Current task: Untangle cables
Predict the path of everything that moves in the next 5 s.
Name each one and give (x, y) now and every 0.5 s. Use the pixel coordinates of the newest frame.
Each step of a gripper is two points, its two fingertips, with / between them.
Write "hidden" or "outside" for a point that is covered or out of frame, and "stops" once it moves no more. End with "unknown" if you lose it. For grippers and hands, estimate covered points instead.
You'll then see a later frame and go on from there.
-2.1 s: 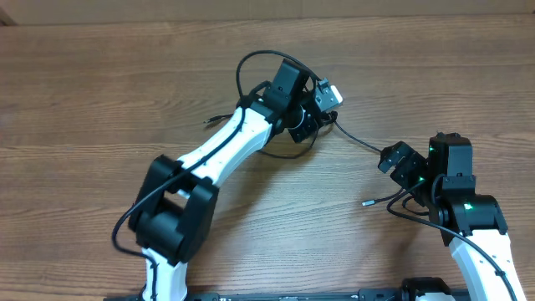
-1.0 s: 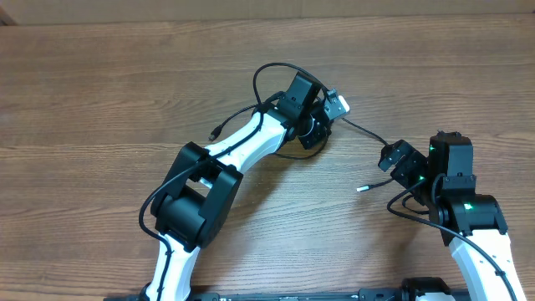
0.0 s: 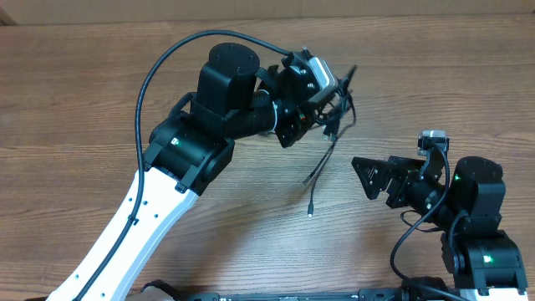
black cable with large USB plug: (333, 121) (342, 136) (350, 146) (355, 152) (362, 153) (362, 154) (358, 156) (353, 157) (348, 158) (353, 163) (358, 168)
black cable with slim silver plug: (331, 130) (341, 141) (350, 150) (356, 156) (361, 157) (362, 157) (359, 159) (353, 155) (350, 150) (357, 154) (365, 158)
plain black cable: (337, 111) (347, 123) (355, 132) (359, 135) (366, 131) (368, 131) (365, 136) (357, 138) (352, 138) (359, 143) (366, 147)
robot's left gripper: (332, 95)/(332, 96) (347, 126)/(347, 126) (351, 136)/(351, 136) (343, 120)/(350, 149) (339, 139)/(346, 185) (349, 118)/(357, 165) (346, 119)/(352, 148) (344, 134)/(344, 136) (324, 138)/(324, 139) (342, 153)/(342, 153) (356, 155)/(356, 156)
robot's right gripper: (356, 161)/(388, 159) (351, 157)/(382, 148) (353, 148)/(380, 134) (359, 150)/(359, 149) (366, 146)/(366, 146) (365, 146)/(365, 146) (358, 152)/(358, 152) (351, 156)/(364, 153) (356, 153)/(376, 152) (359, 152)/(380, 153) (366, 152)/(389, 156)

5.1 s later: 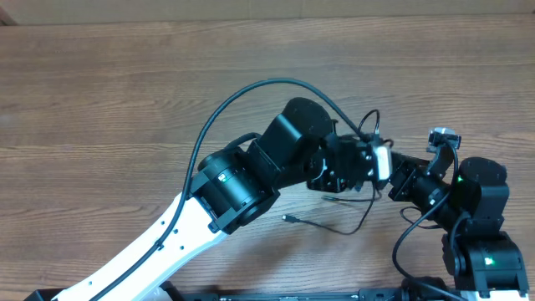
black cable with large USB plug: (359, 169) (358, 164) (355, 159) (356, 156) (361, 162) (365, 163) (369, 161) (365, 163) (355, 164) (326, 141) (342, 150)
black cable with slim silver plug: (366, 159) (365, 151) (359, 149) (364, 145) (368, 156) (376, 156) (382, 153) (378, 155) (360, 158) (335, 143) (350, 141)
plain black cable: (367, 148) (366, 143) (361, 138) (366, 137) (372, 145) (381, 147) (388, 144) (384, 145) (366, 145) (338, 124) (357, 129)
robot's left gripper: (364, 147)/(364, 147) (367, 139)/(367, 139) (353, 134)/(353, 135) (362, 144)/(362, 144) (372, 150)/(372, 150) (384, 153)/(384, 153) (375, 165)/(375, 165) (349, 146)/(349, 147) (334, 118)/(335, 118) (323, 108)/(324, 108) (344, 128)/(344, 128)
robot's right gripper: (366, 152)/(389, 156) (367, 148)/(390, 154) (368, 138)/(392, 140) (374, 134)/(401, 134) (375, 140)/(403, 142) (379, 140)/(408, 143) (414, 132)/(440, 142) (407, 132)/(441, 145) (378, 152)/(412, 159) (386, 155)/(424, 166) (348, 160)/(378, 148)

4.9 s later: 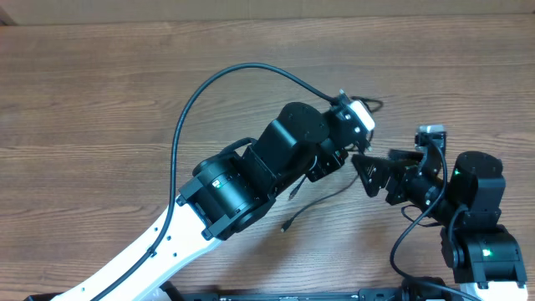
black cable with large USB plug: (339, 147) (354, 159) (349, 157) (341, 163) (332, 170) (260, 154) (286, 152) (296, 149) (293, 150) (293, 145) (294, 144)
black cable with slim silver plug: (346, 139) (364, 150) (356, 148) (351, 158) (347, 168) (267, 156) (293, 161) (304, 162) (304, 156) (304, 150) (304, 145)
plain black cable: (353, 126) (374, 142) (365, 140) (354, 148) (343, 156) (267, 144) (291, 142) (293, 146) (293, 145) (295, 139) (295, 136)
robot's left gripper: (339, 121)/(339, 122) (356, 151)/(357, 151) (345, 144)/(345, 144) (375, 194)/(375, 194) (301, 173)/(301, 174) (258, 140)/(258, 140) (277, 124)/(278, 124) (293, 112)/(305, 118) (251, 107)/(277, 114) (208, 109)/(249, 111) (180, 113)/(228, 111)
robot's right gripper: (354, 158)/(386, 152) (350, 152)/(382, 138) (359, 144)/(395, 138) (380, 134)/(421, 137) (386, 136)/(427, 146) (386, 138)/(427, 150) (367, 143)/(404, 150) (339, 163)/(367, 147) (339, 165)/(367, 149) (341, 164)/(371, 151) (339, 139)/(370, 125)

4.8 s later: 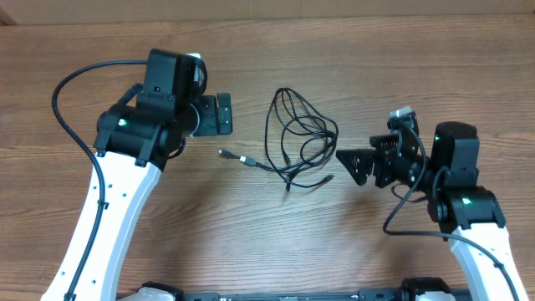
black cable with slim silver plug: (304, 145) (304, 145) (304, 145) (306, 144) (325, 147) (348, 151) (372, 155) stops
plain black cable: (295, 136) (295, 136) (295, 136) (298, 133) (354, 132) (424, 132) (493, 132) (507, 123) (521, 114) (531, 101) (516, 167)
robot's left gripper: (180, 112)/(227, 110) (185, 119)/(230, 118) (193, 113)/(234, 130) stops
robot's right gripper: (340, 152)/(370, 139) (320, 139)/(349, 118) (307, 137)/(333, 113) (321, 125)/(321, 125) (365, 48)/(365, 48) outside outside outside outside outside outside

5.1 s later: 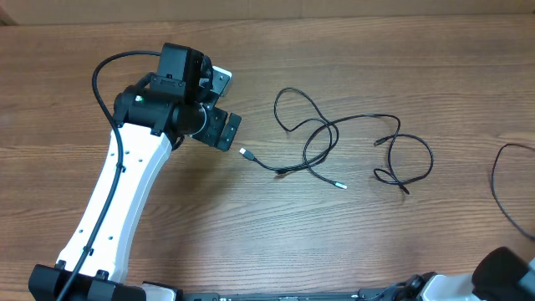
plain black cable: (512, 184) (512, 192) (514, 196) (516, 200) (513, 195) (512, 194) (512, 194) (512, 194) (512, 194) hidden hidden
robot's right gripper: outside outside outside outside outside outside outside (464, 84)/(497, 106) (406, 90)/(439, 103) (388, 121)/(419, 135) (374, 124)/(406, 135)

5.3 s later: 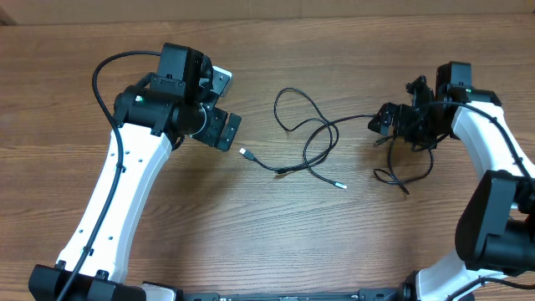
black cable with large USB plug: (296, 140) (296, 140) (296, 140) (307, 133) (320, 124) (329, 119) stops
black cable with slim silver plug: (372, 155) (372, 155) (371, 154) (394, 111) (422, 59) (449, 30) (474, 37) (495, 48) (501, 72) (508, 96) (512, 115)
robot's right gripper: (372, 127)/(404, 137) (380, 135)/(394, 139) (383, 136)/(391, 138) (392, 133)/(392, 133) (442, 23)/(442, 23) outside outside outside outside outside outside

